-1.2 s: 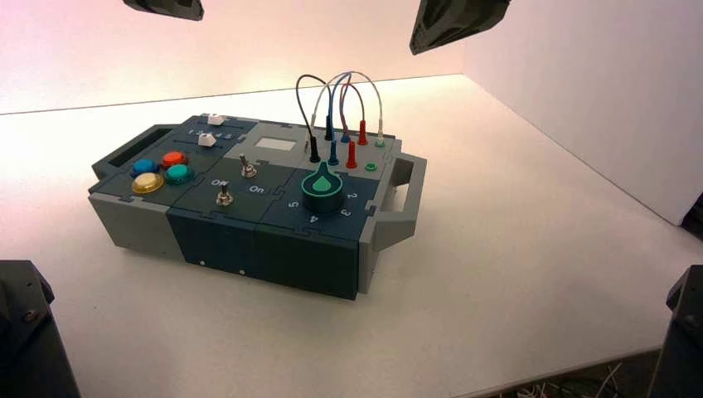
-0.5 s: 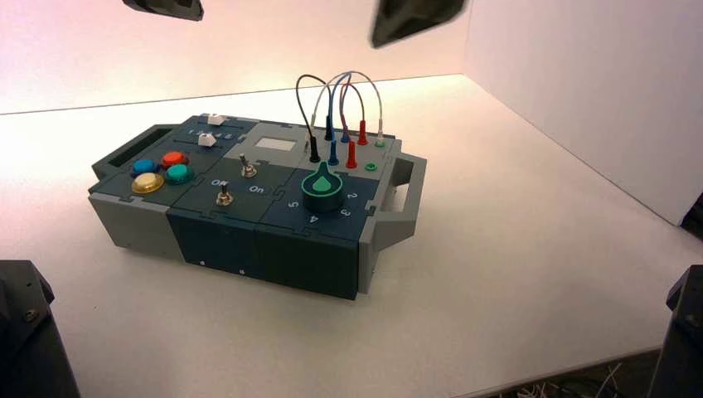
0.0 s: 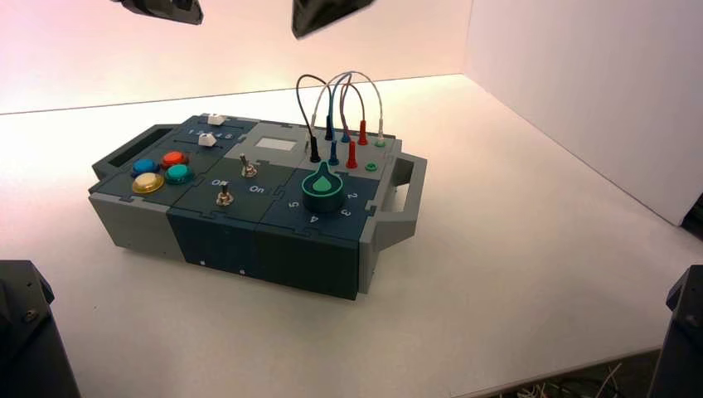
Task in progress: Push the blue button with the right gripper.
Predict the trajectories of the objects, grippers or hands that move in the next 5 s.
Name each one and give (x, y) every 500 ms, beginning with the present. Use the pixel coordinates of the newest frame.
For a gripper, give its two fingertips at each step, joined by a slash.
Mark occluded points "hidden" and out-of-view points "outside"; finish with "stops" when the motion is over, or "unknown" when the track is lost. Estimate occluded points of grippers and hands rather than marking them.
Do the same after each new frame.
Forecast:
robot's left gripper: (190, 18)/(190, 18) (160, 17)/(160, 17) outside (76, 13)/(76, 13) (70, 23)/(70, 23) (66, 30)/(66, 30) (64, 39)/(64, 39) (12, 40)/(12, 40) outside stops
robot's right gripper: (300, 17)/(301, 17) outside (231, 37)/(232, 37) (179, 59)/(179, 59) (143, 78)/(144, 78) (116, 99)/(117, 99) (118, 111)/(118, 111) (115, 112)/(115, 112) (123, 119)/(124, 119) (128, 125)/(128, 125) (131, 134)/(132, 134)

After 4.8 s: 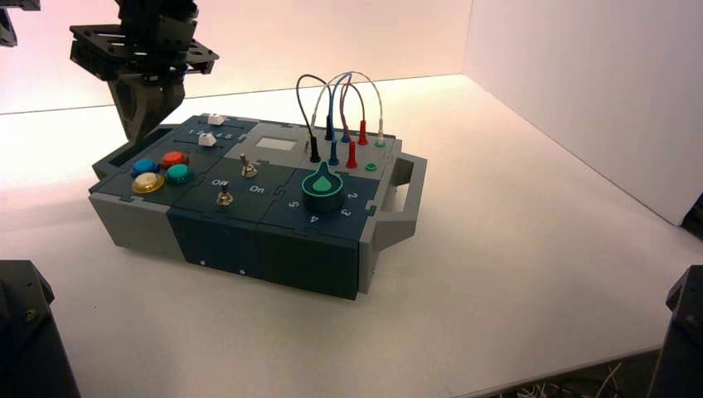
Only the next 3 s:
robot's right gripper: (132, 133)/(132, 133) (135, 142)/(136, 142) (135, 154)/(136, 154) (137, 162)/(138, 162) (131, 143)/(131, 143) (132, 141)/(132, 141) (125, 132)/(133, 129)

